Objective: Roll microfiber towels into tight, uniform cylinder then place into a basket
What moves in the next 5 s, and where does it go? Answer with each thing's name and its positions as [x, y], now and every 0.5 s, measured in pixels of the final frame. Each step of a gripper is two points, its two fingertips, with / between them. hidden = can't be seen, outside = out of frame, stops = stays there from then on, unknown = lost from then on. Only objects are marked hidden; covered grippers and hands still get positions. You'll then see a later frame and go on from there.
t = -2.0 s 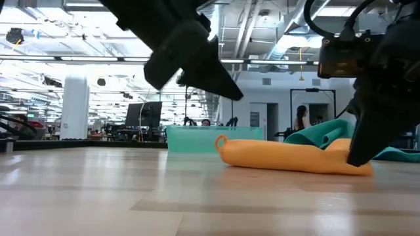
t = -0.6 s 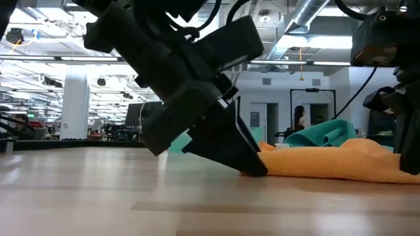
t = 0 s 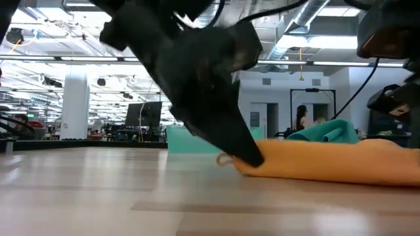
orange microfiber towel: [337, 162] [315, 144] [322, 173] [320, 173] [317, 170] [328, 159] [325, 162] [323, 165] [320, 169] [317, 173] [314, 177]
robot's left gripper: [262, 160]/[263, 160] [208, 150]/[209, 150] [203, 177]/[206, 175] [209, 134]/[210, 131] [258, 130]/[255, 126] [303, 116]/[304, 116] [264, 175]/[265, 176] [297, 87]/[298, 86] [275, 175]/[276, 175] [250, 111]/[250, 111] [260, 198]/[259, 202]

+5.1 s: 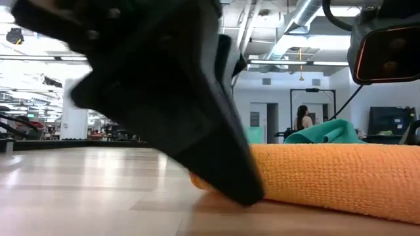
orange microfiber towel: [314, 178] [318, 171] [325, 169] [326, 173] [323, 167] [319, 173] [315, 176] [315, 174] [316, 173] [318, 171] [321, 169]
robot's left gripper: [268, 189]/[267, 192] [286, 162]/[287, 164] [290, 151]/[292, 153] [285, 167]/[286, 168] [291, 65]/[293, 64] [265, 160]/[266, 161] [247, 167]/[247, 169] [246, 87]/[247, 86] [282, 152]/[283, 153] [284, 145]/[285, 146] [291, 139]/[293, 140]

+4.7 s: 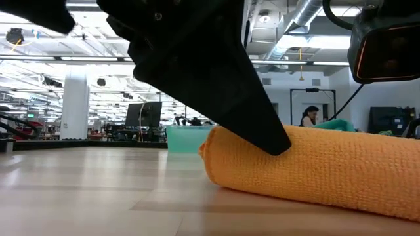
orange microfiber towel: [320, 170] [322, 168] [319, 173] [317, 177] [317, 179] [316, 181] [317, 181] [317, 183] [313, 186] [315, 187] [324, 186]
robot's left gripper: [291, 140]/[292, 141] [291, 138]/[293, 139] [289, 110]/[291, 111] [267, 143]/[268, 144] [270, 183]/[271, 186] [247, 152]/[247, 153] [263, 109]/[264, 110] [267, 182]/[269, 184] [253, 205]/[255, 207] [275, 200]/[279, 201] [278, 197]/[282, 198]

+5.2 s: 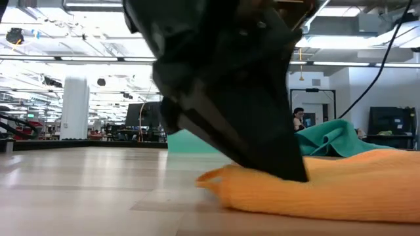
orange microfiber towel: [328, 186] [332, 181] [337, 177] [341, 172] [341, 171] [339, 170] [336, 169] [338, 167] stops
robot's left gripper: [300, 190]/[305, 190] [305, 178]/[309, 178] [304, 175]/[308, 175] [304, 175]/[308, 174] [306, 174]/[310, 173] [305, 173]/[310, 173] [300, 172]/[317, 174] [311, 108]/[325, 108] [309, 150]/[316, 165] [292, 124]/[297, 138] [278, 166]/[283, 178]

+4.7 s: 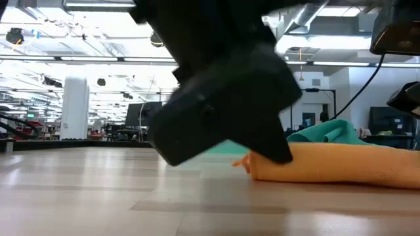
orange microfiber towel: [340, 165] [338, 168] [337, 163] [336, 147] [341, 177] stops
robot's left gripper: [285, 142]/[290, 154] [275, 174]/[279, 184] [269, 143]/[270, 144] [272, 114]/[274, 113] [279, 173]/[282, 173] [277, 184]/[280, 184] [276, 186]/[279, 186] [276, 185]/[279, 186] [279, 185]/[282, 185] stops

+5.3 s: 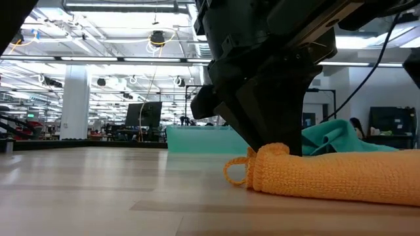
orange microfiber towel: [341, 176] [341, 176] [341, 176] [340, 173] [339, 172] [337, 176] [333, 179] [333, 180] [338, 176] stops
robot's left gripper: [280, 184]/[283, 185] [288, 182]/[295, 184] [281, 176]/[294, 185] [255, 50]/[261, 41] [330, 92]/[354, 95] [317, 175]/[340, 182] [309, 191]/[338, 194] [304, 188]/[337, 185] [258, 156]/[270, 161] [253, 176]/[261, 187] [252, 172]/[259, 183]

